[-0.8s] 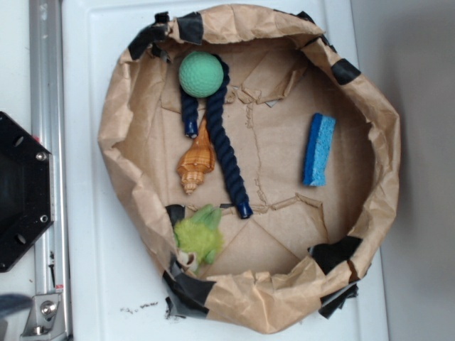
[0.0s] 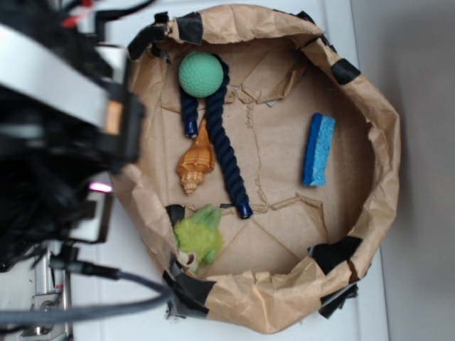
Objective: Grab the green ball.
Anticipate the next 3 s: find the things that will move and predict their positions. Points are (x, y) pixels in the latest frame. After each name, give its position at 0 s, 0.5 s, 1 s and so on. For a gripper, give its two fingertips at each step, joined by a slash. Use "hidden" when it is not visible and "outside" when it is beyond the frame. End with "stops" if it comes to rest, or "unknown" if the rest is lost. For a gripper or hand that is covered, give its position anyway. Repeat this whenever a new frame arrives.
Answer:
green dimpled ball: (201, 74) hidden hidden hidden hidden (218, 79) (244, 103)
black robot gripper: (96, 210)/(110, 71) (178, 149)/(188, 43) (202, 126)/(210, 39) (197, 109)/(204, 44) (200, 98)/(209, 48) (211, 100)/(225, 55) (235, 128)/(252, 77)

